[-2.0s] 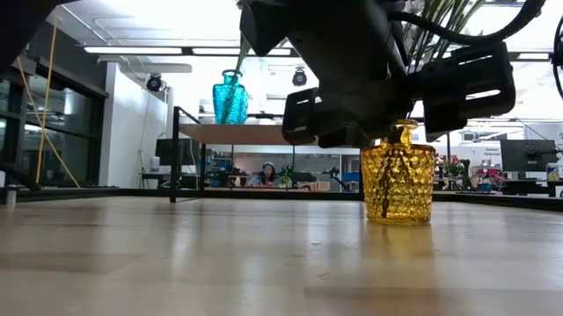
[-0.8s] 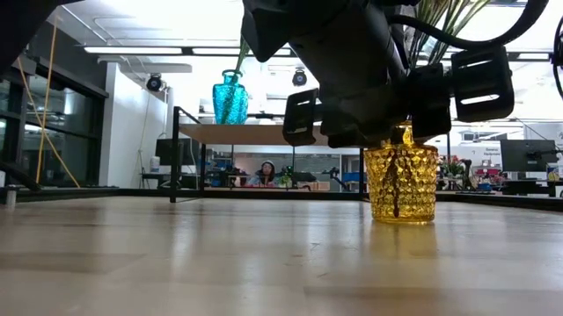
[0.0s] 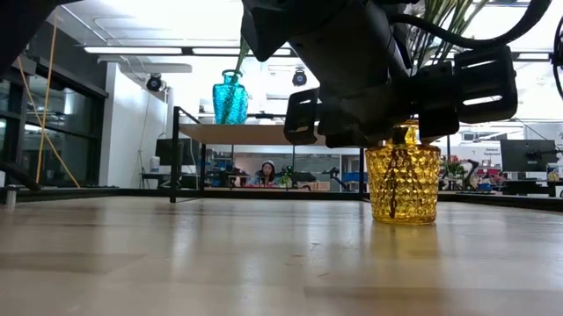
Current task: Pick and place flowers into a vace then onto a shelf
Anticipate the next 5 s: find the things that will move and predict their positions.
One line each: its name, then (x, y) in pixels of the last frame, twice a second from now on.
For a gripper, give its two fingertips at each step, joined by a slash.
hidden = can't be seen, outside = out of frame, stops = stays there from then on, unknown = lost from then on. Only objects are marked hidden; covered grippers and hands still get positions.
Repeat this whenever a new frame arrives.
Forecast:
yellow glass flower vase: (403, 174) (408, 173) (413, 173) (412, 171) (414, 173) (416, 173) (416, 173) (414, 173) (413, 172) (418, 173) (423, 175)
robot's left gripper: (380, 123)/(424, 116) (390, 127)/(434, 118) (391, 130)/(448, 118) (385, 132)/(454, 117) (388, 132)/(457, 118) (391, 130)/(462, 118) (393, 130)/(464, 119) (392, 130)/(465, 120) (385, 129)/(456, 125) (384, 124)/(456, 121) (388, 110)/(458, 114)

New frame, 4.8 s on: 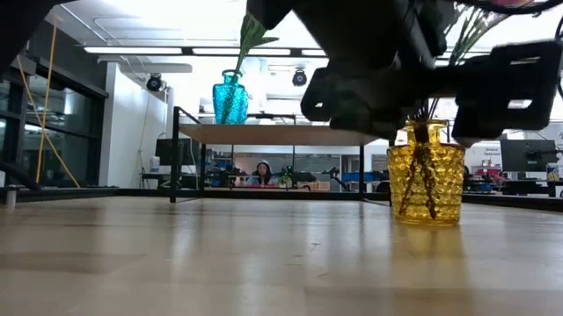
yellow glass flower vase: (426, 175) (419, 175) (412, 175) stops
robot's left gripper: (393, 108)/(466, 108) (383, 110)/(451, 115) (374, 113)/(440, 120) (368, 95)/(436, 108) (393, 46)/(471, 42) (388, 68)/(461, 66) (380, 81)/(453, 80) (370, 109)/(438, 107) (379, 97)/(448, 91) (379, 100)/(445, 95) (382, 117)/(447, 113)

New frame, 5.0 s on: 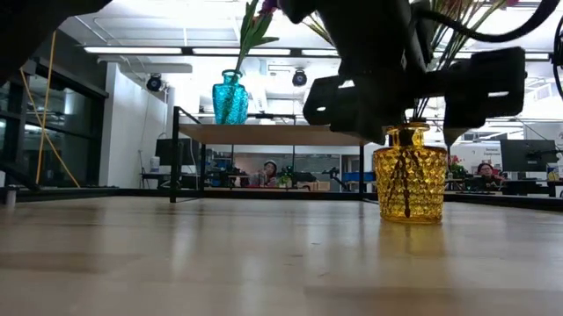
yellow glass flower vase: (409, 175) (408, 173) (411, 174) (414, 174) (416, 174) (418, 173) (419, 173) (425, 167) (411, 131) (394, 88) (376, 45)
robot's left gripper: (382, 117)/(447, 113) (384, 127)/(448, 125) (390, 130)/(449, 128) (393, 130)/(449, 127) (402, 127)/(443, 125) (403, 127)/(444, 125) (403, 124)/(444, 122) (410, 112)/(452, 108) (408, 82)/(449, 77) (389, 19)/(426, 10) (365, 1)/outside

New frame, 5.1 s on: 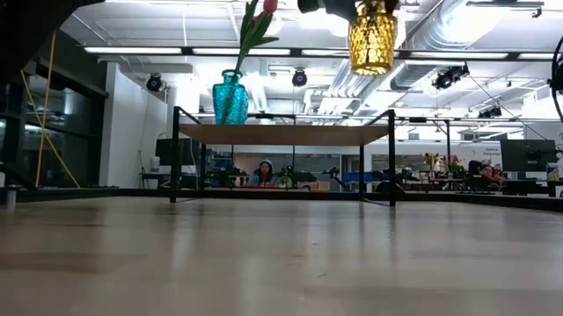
yellow glass flower vase: (372, 37) (363, 57) (354, 77) (348, 90) (347, 94) (348, 104) (350, 104) stops
robot's left gripper: (360, 6)/outside (339, 34)/(362, 30) (340, 51)/(361, 47) (338, 62)/(359, 59) (336, 68)/(357, 66) (339, 78)/(360, 76) (336, 79)/(363, 77) stops

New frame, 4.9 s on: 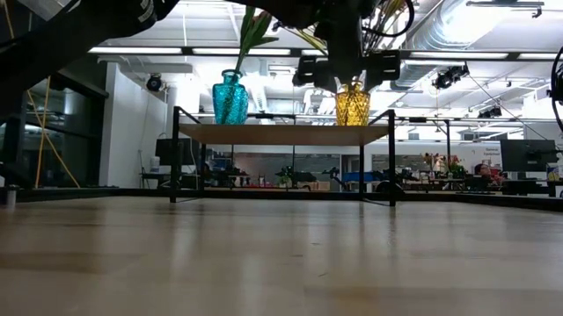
robot's left gripper: (337, 78)/(366, 77) (337, 76)/(366, 76) (335, 75)/(370, 74) (339, 74)/(376, 73) (343, 64)/(383, 65) (364, 32)/(411, 26) outside outside outside outside (229, 41)/(283, 28)

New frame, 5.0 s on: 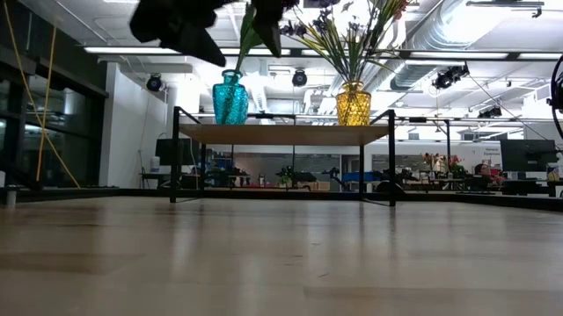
robot's left gripper: (229, 41)/(283, 28) (238, 63)/(290, 57) (189, 70)/(235, 66) (137, 85)/(176, 79) (114, 94)/(149, 84) (102, 111)/(134, 96) (115, 100)/(142, 78) (116, 99)/(142, 87) (151, 115)/(170, 98) (160, 120)/(175, 102) (162, 113)/(175, 93)

